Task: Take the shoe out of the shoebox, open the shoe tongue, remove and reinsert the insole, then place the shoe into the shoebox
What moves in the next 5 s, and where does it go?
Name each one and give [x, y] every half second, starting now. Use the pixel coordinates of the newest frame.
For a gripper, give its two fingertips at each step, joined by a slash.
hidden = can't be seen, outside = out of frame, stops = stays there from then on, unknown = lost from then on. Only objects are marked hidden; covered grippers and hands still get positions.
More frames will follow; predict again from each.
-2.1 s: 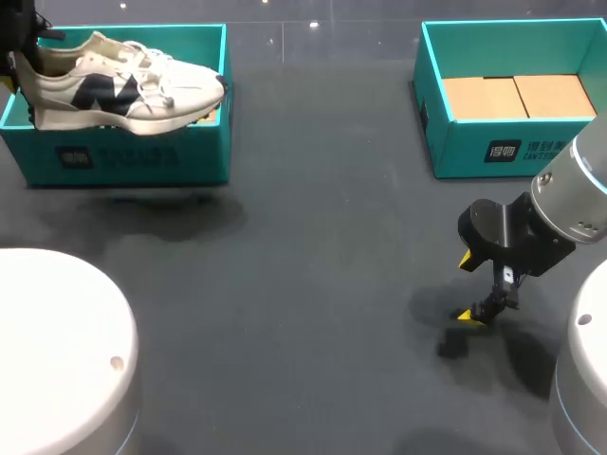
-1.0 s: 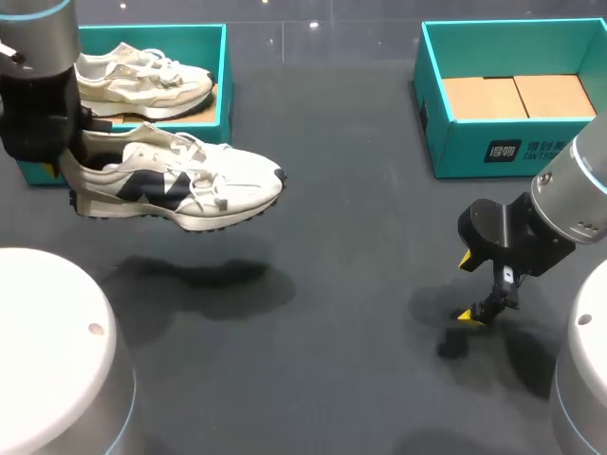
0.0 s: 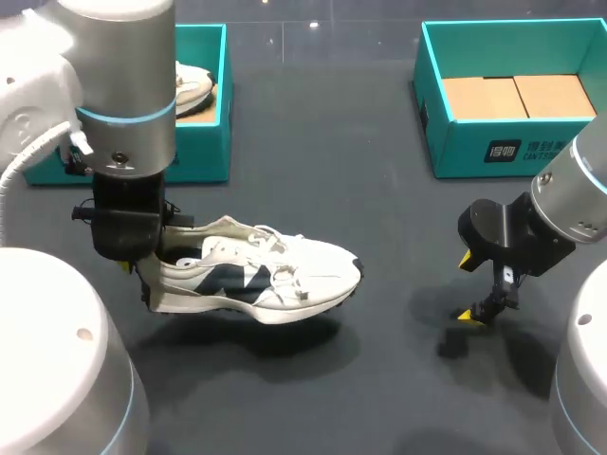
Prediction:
white sneaker with navy logo: [249, 273] [271, 277] [307, 288] [322, 298] [331, 307] [339, 315] stops
robot's left gripper: [145, 270]/[133, 269] [165, 273]/[153, 272] [209, 284]/[198, 283] [235, 293]/[224, 292] [244, 293]/[233, 292] [248, 300]/[238, 298] [257, 300]/[238, 297] [278, 292]/[224, 290] [238, 259]/[180, 274] [211, 254]/[156, 281] [167, 243]/[120, 279]

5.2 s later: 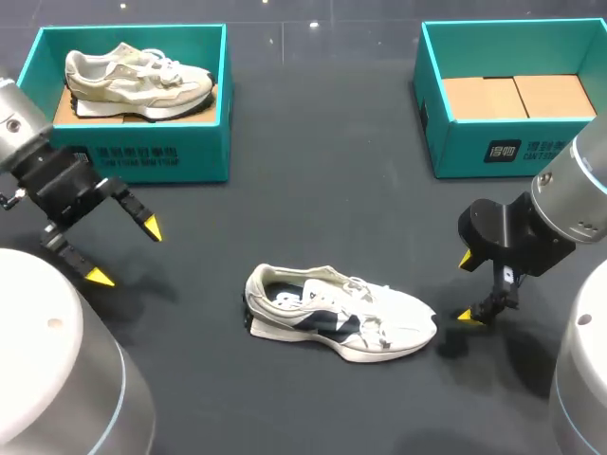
robot's left gripper: [155, 243]/[115, 284] [151, 252]/[121, 293] [151, 270]/[126, 312] [149, 268]/[131, 310] [162, 274]/[146, 317] [191, 274]/[177, 316] [218, 273]/[205, 315] [238, 274]/[224, 316] [247, 277]/[232, 319] [257, 280]/[244, 321] [266, 281]/[255, 321]

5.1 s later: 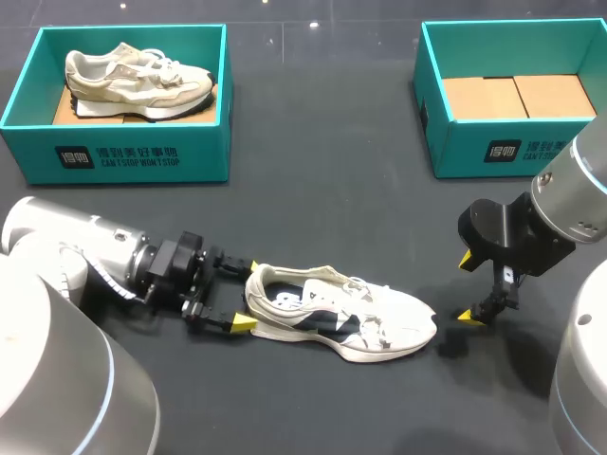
robot's left gripper: [268, 283]/[257, 322] [278, 283]/[267, 323] [288, 283]/[275, 324] [295, 286]/[281, 326] [301, 290]/[287, 328] [299, 290]/[288, 329] [295, 294]/[290, 334] stops
robot's right gripper: [464, 320]/[465, 272] [464, 320]/[465, 272] [464, 320]/[465, 272] [464, 320]/[465, 272] [464, 320]/[465, 272] [464, 320]/[465, 272] [464, 320]/[465, 272] [464, 320]/[465, 272] [464, 320]/[465, 272] [464, 319]/[465, 272] [405, 310]/[432, 271]

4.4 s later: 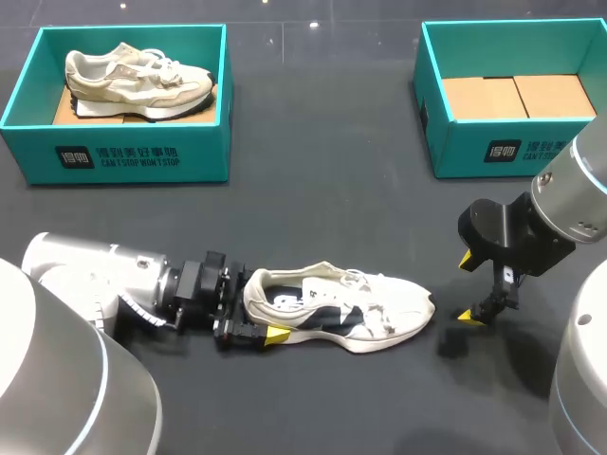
robot's right gripper: [464, 320]/[465, 272] [420, 311]/[441, 272] [376, 301]/[420, 271] [357, 292]/[410, 272] [327, 290]/[384, 274] [314, 282]/[374, 276] [297, 281]/[353, 274] [296, 285]/[350, 275] [293, 292]/[345, 279] [294, 296]/[344, 280] [298, 304]/[346, 286]

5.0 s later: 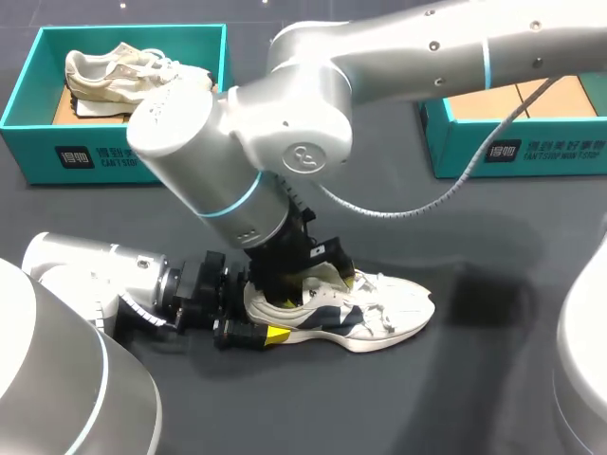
robot's right gripper: [298, 304]/[346, 286] [312, 307]/[360, 288] [327, 298]/[377, 281] [329, 291]/[376, 280] [337, 291]/[365, 287] [348, 286]/[355, 285] [365, 280]/[367, 280] [376, 280]/[378, 280] [394, 284]/[396, 283] [405, 291]/[408, 291] [400, 295]/[419, 299]

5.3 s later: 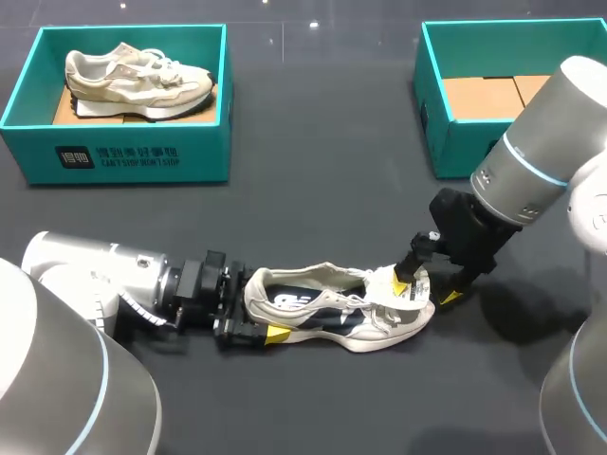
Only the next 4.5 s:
robot's right gripper: [396, 292]/[436, 298] [399, 268]/[448, 262] [389, 246]/[434, 217] [363, 241]/[373, 220] [348, 232]/[348, 232] [326, 242]/[326, 241] [306, 251]/[306, 251] [310, 255]/[310, 255] [300, 265]/[300, 265] [295, 283]/[295, 283]

